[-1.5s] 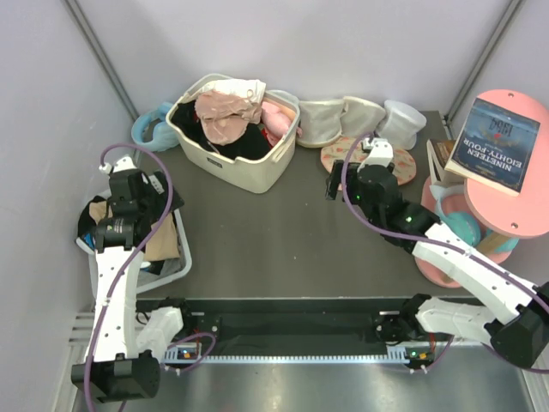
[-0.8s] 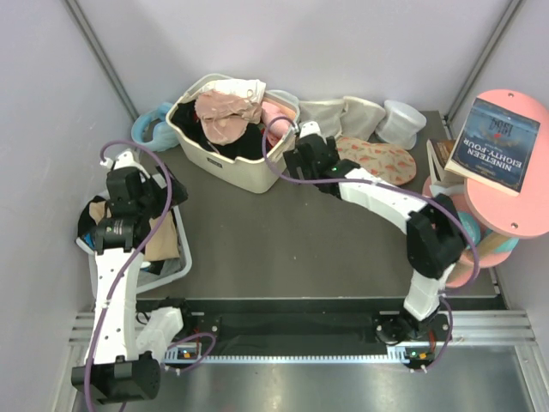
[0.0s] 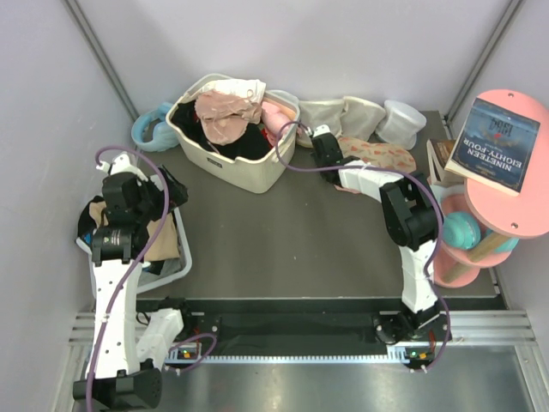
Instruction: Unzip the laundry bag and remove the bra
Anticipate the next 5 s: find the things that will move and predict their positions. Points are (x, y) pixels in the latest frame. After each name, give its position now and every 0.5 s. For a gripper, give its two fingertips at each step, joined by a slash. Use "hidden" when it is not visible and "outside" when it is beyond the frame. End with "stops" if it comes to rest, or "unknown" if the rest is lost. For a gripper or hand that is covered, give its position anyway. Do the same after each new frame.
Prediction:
peach patterned laundry bag: (369, 161) (329, 189) (290, 216) (262, 235) (262, 235) (262, 235) (273, 222) (281, 218) (281, 218) (285, 217) (300, 212)
robot's left gripper: (158, 204)/(185, 187) (159, 208)/(187, 191) (161, 215)/(188, 198) (167, 224)/(194, 208) (171, 229)/(197, 213) (171, 231)/(197, 214) (172, 232)/(198, 216) (188, 230)/(214, 217) (205, 228)/(232, 217) (201, 229)/(228, 218) (207, 232)/(234, 222)
robot's right gripper: (328, 169)/(333, 167) (305, 194)/(305, 194) (228, 249)/(239, 236) (274, 206)/(298, 193) (291, 221)/(315, 214) (304, 233)/(314, 234) (308, 181)/(321, 180) (305, 206)/(328, 206) (284, 240)/(304, 245) (286, 248)/(287, 249) (333, 225)/(345, 225)

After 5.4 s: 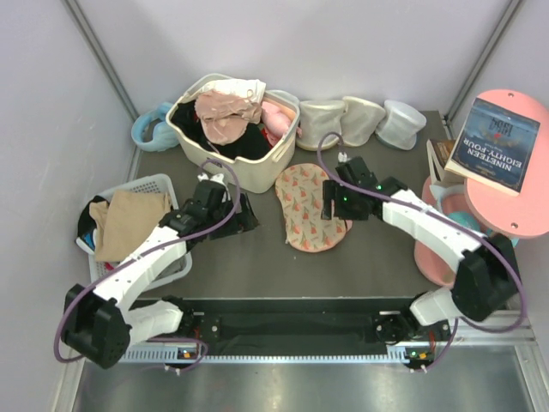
peach patterned laundry bag: (310, 209) (310, 209) (305, 205) (295, 215) (287, 232) (277, 219) stops
robot's left gripper: (232, 231)/(258, 224) (249, 232)/(275, 226) (248, 230)/(274, 223) (246, 238)/(272, 231) (241, 244)/(267, 237) (241, 244)/(267, 236) (243, 237)/(269, 229) (247, 235)/(273, 227) (250, 231)/(275, 221) stops
robot's right gripper: (323, 217)/(346, 218) (317, 238)/(336, 247) (311, 244)/(313, 245) (303, 254)/(303, 255) (315, 267)/(315, 267) (313, 227)/(313, 226) (320, 200)/(340, 193) (305, 257)/(319, 249) (302, 254)/(312, 250) (301, 250)/(309, 248) (302, 246)/(306, 245)

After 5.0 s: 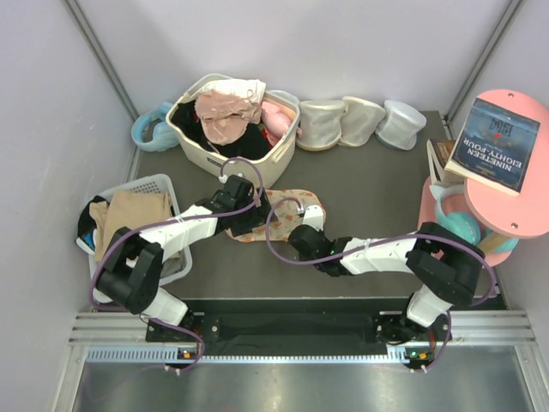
peach patterned laundry bag: (277, 215) (277, 214) (278, 216) (276, 220) (275, 221) (275, 221) (274, 221) (290, 224) (297, 228) (272, 233) (267, 233)
robot's left gripper: (251, 229)/(276, 219) (249, 227)/(274, 216) (246, 219)/(271, 209) (244, 261)/(267, 246) (250, 253)/(270, 237) (260, 242)/(261, 241) (259, 239)/(259, 239) (267, 235)/(267, 235) (274, 221)/(293, 219) (233, 230)/(260, 221) (238, 246)/(258, 234)
robot's right gripper: (302, 246)/(306, 245) (312, 239)/(313, 239) (317, 242)/(317, 242) (298, 256)/(298, 256) (291, 262)/(291, 262) (291, 262)/(291, 262) (298, 260)/(298, 260) (310, 259)/(310, 259) (292, 266)/(292, 266) (251, 271)/(251, 271) (246, 277)/(247, 277)

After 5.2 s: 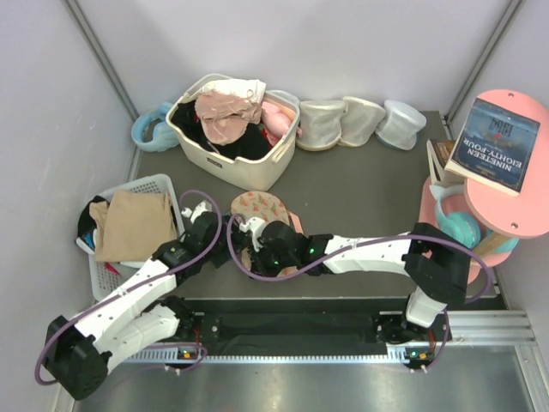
peach patterned laundry bag: (267, 233) (266, 232) (268, 229) (265, 226) (273, 222) (306, 216) (302, 218) (300, 221) (299, 221) (292, 220) (295, 214)
robot's left gripper: (234, 253)/(253, 239) (241, 259)/(255, 248) (255, 254)/(256, 254) (250, 249)/(250, 249) (263, 242)/(263, 241) (284, 224)/(286, 223) (241, 229)/(265, 219) (242, 249)/(262, 237) (260, 243)/(261, 242) (250, 237)/(250, 237) (254, 224)/(254, 224)
robot's right gripper: (250, 275)/(250, 275) (256, 272)/(256, 272) (262, 270)/(262, 270) (283, 261)/(283, 261) (298, 258)/(299, 258) (296, 263)/(296, 263) (263, 254)/(263, 254) (263, 258)/(263, 258) (264, 258)/(264, 258) (282, 259)/(282, 259) (298, 251)/(298, 251)

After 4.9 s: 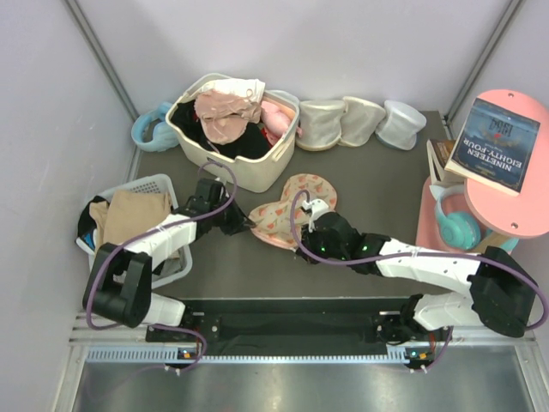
peach patterned laundry bag: (295, 214) (294, 215) (291, 215) (290, 215) (290, 215) (279, 220) (278, 220) (280, 218) (281, 216) (279, 213) (276, 213)
robot's left gripper: (253, 225)/(253, 225) (243, 232)/(257, 222) (247, 246)/(259, 235) (255, 240)/(255, 240) (254, 235)/(254, 235) (242, 233)/(242, 233) (237, 228)/(237, 228) (240, 228)/(241, 228) (242, 228)/(242, 228) (241, 226)/(241, 226) (235, 222)/(235, 222)
robot's right gripper: (298, 251)/(298, 251) (288, 256)/(288, 255) (270, 251)/(270, 251) (272, 251)/(272, 251) (288, 249)/(289, 249) (311, 237)/(311, 237) (314, 242)/(314, 242) (279, 252)/(291, 246) (279, 242)/(290, 237) (288, 235)/(288, 235) (306, 235)/(307, 235)

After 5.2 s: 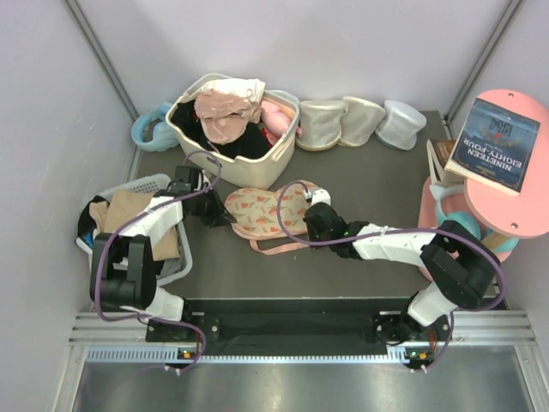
peach patterned laundry bag: (275, 214) (272, 219) (268, 223) (268, 224) (267, 222) (271, 221) (285, 220) (299, 220) (298, 220) (296, 218) (290, 215)
robot's left gripper: (234, 221)/(234, 221) (223, 234)/(241, 220) (234, 249)/(249, 232) (256, 246)/(259, 242) (258, 239)/(258, 239) (259, 235)/(259, 234) (286, 231)/(286, 231) (264, 231)/(284, 226) (250, 252)/(270, 243) (269, 246)/(269, 245) (254, 235)/(254, 235)
robot's right gripper: (311, 235)/(311, 235) (297, 246)/(297, 246) (274, 264)/(274, 264) (272, 263)/(272, 263) (291, 260)/(291, 260) (309, 254)/(309, 254) (292, 269)/(292, 269) (276, 268)/(277, 268) (275, 267)/(276, 267) (275, 265)/(275, 264) (283, 264)/(283, 264)

